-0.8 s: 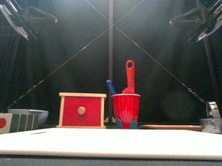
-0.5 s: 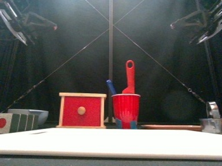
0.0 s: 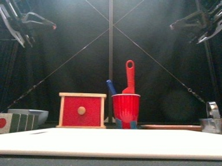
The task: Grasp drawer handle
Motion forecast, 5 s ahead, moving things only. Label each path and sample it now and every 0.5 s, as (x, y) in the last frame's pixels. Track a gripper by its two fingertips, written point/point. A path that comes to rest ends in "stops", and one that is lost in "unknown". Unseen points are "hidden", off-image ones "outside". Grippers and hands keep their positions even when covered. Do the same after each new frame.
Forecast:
left gripper: (55, 26)/(54, 28) (46, 34)/(47, 41) (41, 43)/(41, 54) (50, 52)/(48, 63) (64, 63)/(58, 75) (77, 77)/(64, 92) (86, 91)/(71, 107) (94, 98)/(79, 114) (92, 100)/(77, 115) (89, 106)/(80, 116) (87, 109)/(81, 116)
right gripper: (171, 26)/(171, 28) (164, 33)/(165, 34) (157, 36)/(158, 37) (140, 36)/(141, 38) (116, 51)/(117, 52) (98, 72)/(100, 73) (89, 90)/(90, 91) (90, 94)/(91, 94) stops

